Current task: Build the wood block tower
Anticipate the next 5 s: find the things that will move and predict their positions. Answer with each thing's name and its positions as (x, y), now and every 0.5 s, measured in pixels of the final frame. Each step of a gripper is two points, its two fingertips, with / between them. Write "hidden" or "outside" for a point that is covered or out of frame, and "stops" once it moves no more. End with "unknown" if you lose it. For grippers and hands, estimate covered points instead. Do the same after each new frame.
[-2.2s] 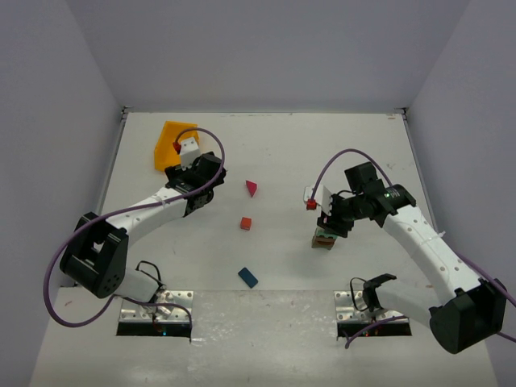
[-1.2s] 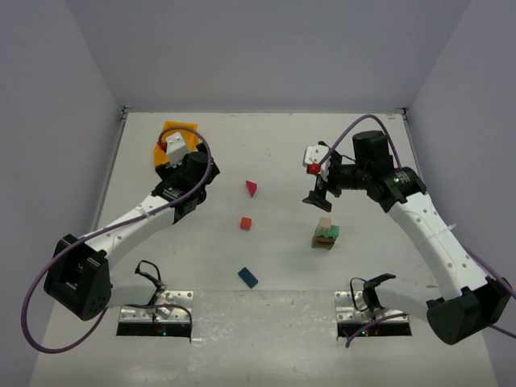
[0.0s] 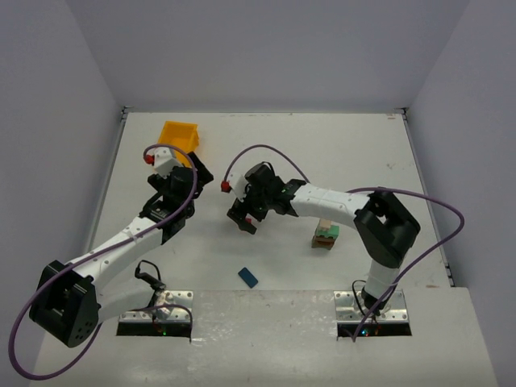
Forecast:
orange-red cube: (246, 223) (246, 223) hidden (243, 219) (243, 158) hidden hidden hidden (344, 223) (339, 224) (337, 225)
robot's right gripper: (240, 228)/(252, 206) (243, 235)/(252, 217) (243, 230)/(250, 218) (240, 225)/(243, 219) (254, 137)/(259, 131) (356, 138)/(362, 133) (351, 186)/(355, 180) (347, 208)/(350, 202) (343, 225)/(346, 218) (339, 227)/(341, 220) (338, 228)/(339, 222)

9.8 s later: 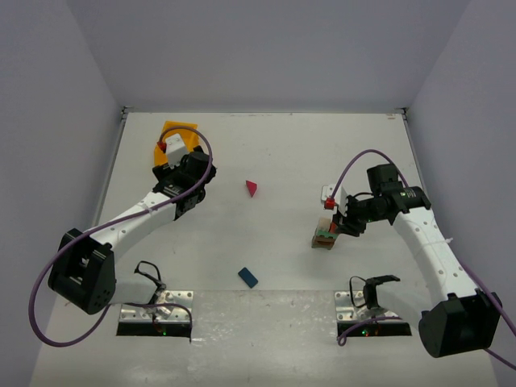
robot's left gripper: (173, 179)/(200, 168) (173, 179)/(200, 168) (173, 178)/(200, 167) (174, 178)/(200, 167) (175, 179)/(202, 168) (192, 175)/(220, 167) (189, 170)/(215, 161) (178, 178)/(201, 165) (169, 183)/(191, 167) stops
robot's right gripper: (333, 230)/(334, 223) (332, 229)/(334, 221) (332, 229)/(334, 220) (331, 234)/(334, 216) (332, 238)/(337, 209) (325, 204)/(334, 170) (280, 171)/(294, 147) (243, 207)/(263, 188) (230, 268)/(245, 243) (242, 287)/(258, 265) (249, 279)/(253, 274)

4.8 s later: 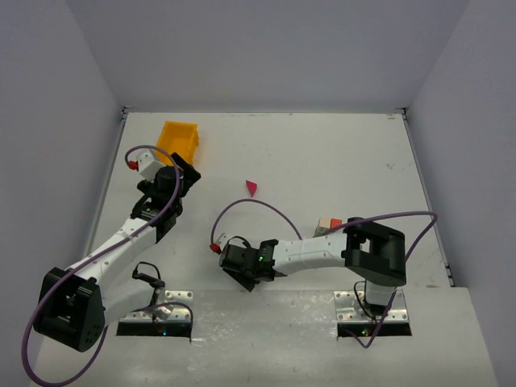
dark blue rectangular block: hidden hidden hidden hidden (324, 204) (331, 220) stops
robot's right gripper: (246, 282)/(256, 269) (250, 267)/(254, 262) (260, 155)/(267, 151) (318, 136)/(323, 130) (324, 199)/(325, 192) (331, 220)/(332, 213) (333, 225)/(334, 219) stops

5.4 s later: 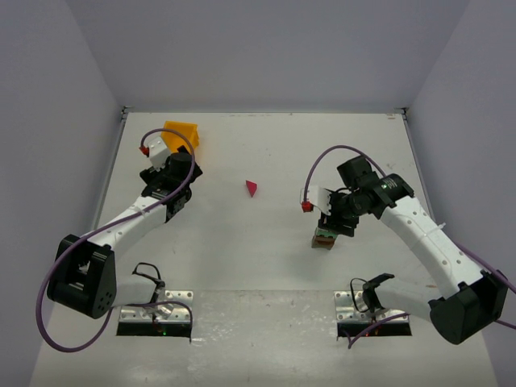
robot's left gripper: (163, 181)/(188, 166) (164, 181)/(189, 166) (162, 177)/(187, 162) (162, 178)/(187, 163) (162, 178)/(187, 163) (163, 178)/(187, 163) (165, 177)/(190, 162) (168, 170)/(193, 156) (177, 175)/(201, 163) stops
robot's right gripper: (332, 232)/(334, 215) (331, 234)/(334, 205) (327, 227)/(332, 196) (327, 230)/(331, 200) (326, 226)/(331, 196) (326, 226)/(331, 196) (312, 204)/(321, 173) (268, 144)/(291, 129) (243, 186)/(266, 175) (241, 190)/(262, 181) (245, 190)/(265, 186)

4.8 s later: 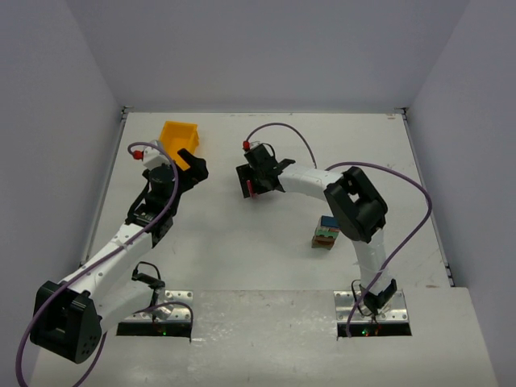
red triangular block: (252, 189) (253, 189) (253, 189) (260, 186) hidden hidden hidden hidden (271, 184) stops
robot's right gripper: (245, 191)/(265, 187) (248, 189)/(261, 186) (248, 187)/(256, 184) (257, 184)/(263, 182) (277, 177)/(283, 175) (273, 179)/(282, 175) (263, 182)/(275, 176) (257, 183)/(281, 177) (266, 183)/(288, 184) (266, 181)/(279, 182) (269, 180)/(278, 181)

